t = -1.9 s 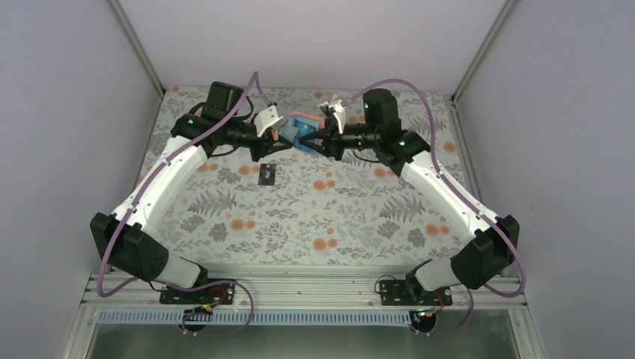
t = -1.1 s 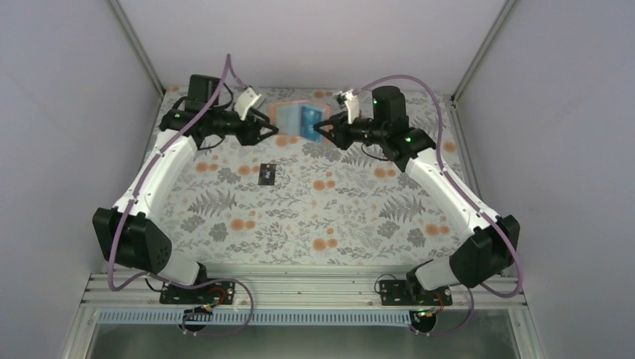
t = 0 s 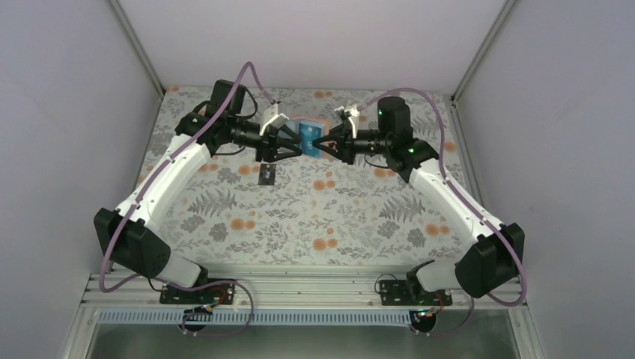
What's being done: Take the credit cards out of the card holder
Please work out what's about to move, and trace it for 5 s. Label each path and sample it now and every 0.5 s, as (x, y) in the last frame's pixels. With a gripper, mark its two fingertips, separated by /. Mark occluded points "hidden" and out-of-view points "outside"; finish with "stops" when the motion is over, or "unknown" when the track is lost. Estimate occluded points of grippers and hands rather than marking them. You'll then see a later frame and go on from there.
blue credit card: (311, 140) (310, 144) (310, 146) (310, 146) (308, 146) (305, 146) (296, 140) (307, 143) (309, 144) stops
robot's left gripper: (300, 140)/(301, 152) (298, 142)/(298, 152) (297, 141)/(297, 148) (300, 142)/(300, 143) (297, 142)/(297, 143) (294, 142)/(294, 143) (284, 139)/(284, 140) (294, 142)/(294, 143) (298, 136)/(299, 144) (299, 141)/(299, 142) (301, 141)/(301, 142)
robot's right gripper: (313, 143)/(314, 141) (313, 148)/(314, 145) (313, 150)/(313, 147) (313, 149)/(314, 146) (314, 154)/(314, 144) (317, 149)/(318, 146) stops

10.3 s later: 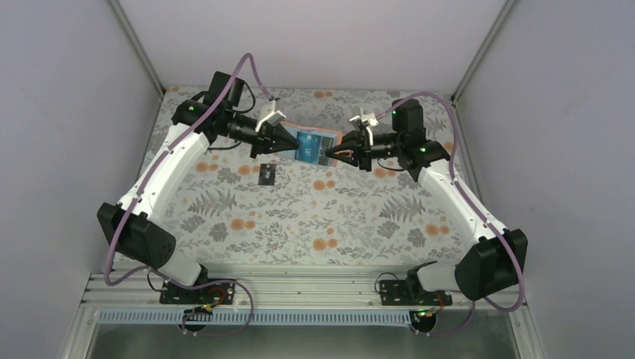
robot's left gripper: (297, 144)/(297, 145) (290, 141)/(290, 142) (294, 138)/(294, 139) (307, 141)/(307, 142) (310, 142)/(310, 143) (303, 140)/(304, 141) (300, 138)/(300, 139) (293, 131)/(293, 132) (296, 131)/(296, 140) (303, 137)/(302, 151) (305, 139)/(304, 154)

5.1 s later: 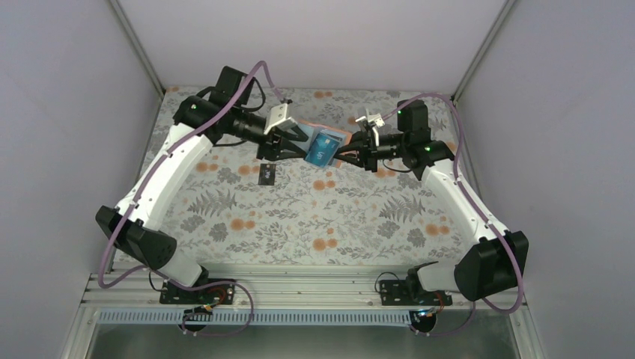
robot's left gripper: (307, 139)/(306, 155) (315, 146)/(315, 153) (314, 150)/(314, 151) (318, 147)/(318, 148) (320, 147)/(320, 148) (309, 144)/(309, 145) (301, 137)/(301, 139) (297, 135)/(297, 136) (305, 137)/(305, 148) (305, 111)/(307, 147) (304, 121)/(308, 156)

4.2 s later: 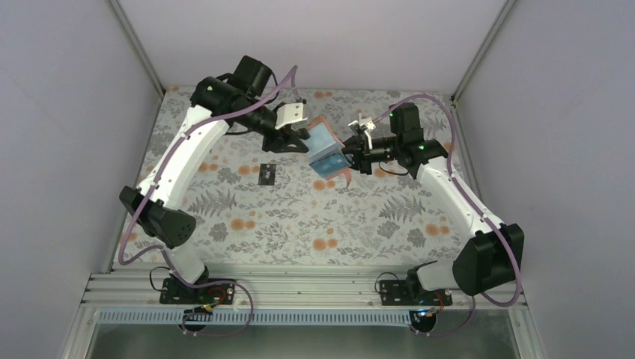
pink card holder: (327, 148) (323, 141) (318, 134) (314, 127) (298, 119) (285, 112) (280, 111) (285, 109) (297, 104) (281, 116) (278, 123)
blue credit card: (329, 164) (326, 155) (322, 147) (319, 138) (306, 130) (295, 123) (290, 121) (293, 115) (302, 109) (289, 121) (285, 128)
robot's left gripper: (308, 138)/(307, 151) (298, 109)/(303, 147) (310, 132)/(311, 153) (301, 126)/(301, 128) (282, 112)/(282, 114) (264, 108)/(265, 110) (262, 109)/(262, 111) (241, 82)/(253, 100) (241, 81)/(250, 102) (273, 117)/(276, 126) (277, 124)/(277, 126)
robot's right gripper: (328, 158)/(328, 156) (328, 159)/(328, 157) (327, 162)/(326, 160) (335, 156)/(337, 141) (330, 151)/(330, 120) (299, 161)/(299, 125) (295, 133)/(296, 127) (296, 119)/(297, 116) (308, 118)/(310, 117) (294, 131)/(295, 129) (292, 136)/(293, 134)

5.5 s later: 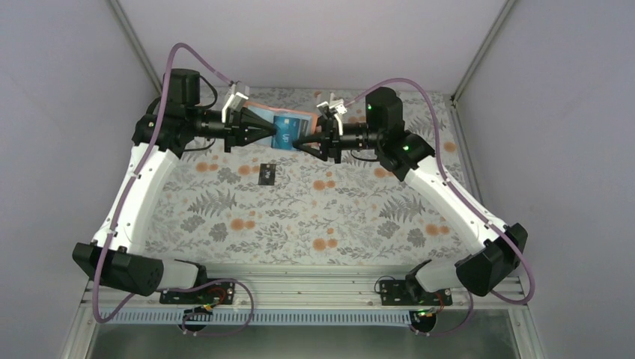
pink card holder: (281, 126) (280, 127) (279, 129) (279, 132) (282, 131) (290, 129) (307, 124) (321, 119) stops
blue credit card: (286, 133) (284, 134) (284, 136) (284, 138) (282, 138) (278, 134) (264, 122) (250, 148) (245, 170) (241, 168) (237, 166)
robot's left gripper: (275, 129)/(275, 130) (274, 130)/(274, 131) (273, 134)/(273, 135) (272, 136)/(272, 137) (270, 134)/(270, 135) (268, 133)/(268, 134) (255, 119)/(255, 120) (234, 143)/(234, 143) (235, 167)/(235, 167) (230, 165)/(231, 164) (228, 163)/(231, 162)
robot's right gripper: (293, 144)/(295, 134) (295, 141)/(295, 138) (296, 143)/(296, 140) (297, 145)/(298, 138) (300, 140)/(300, 138) (307, 141)/(307, 138) (324, 134)/(325, 131) (339, 127)/(340, 126) (337, 128)/(338, 126) stops

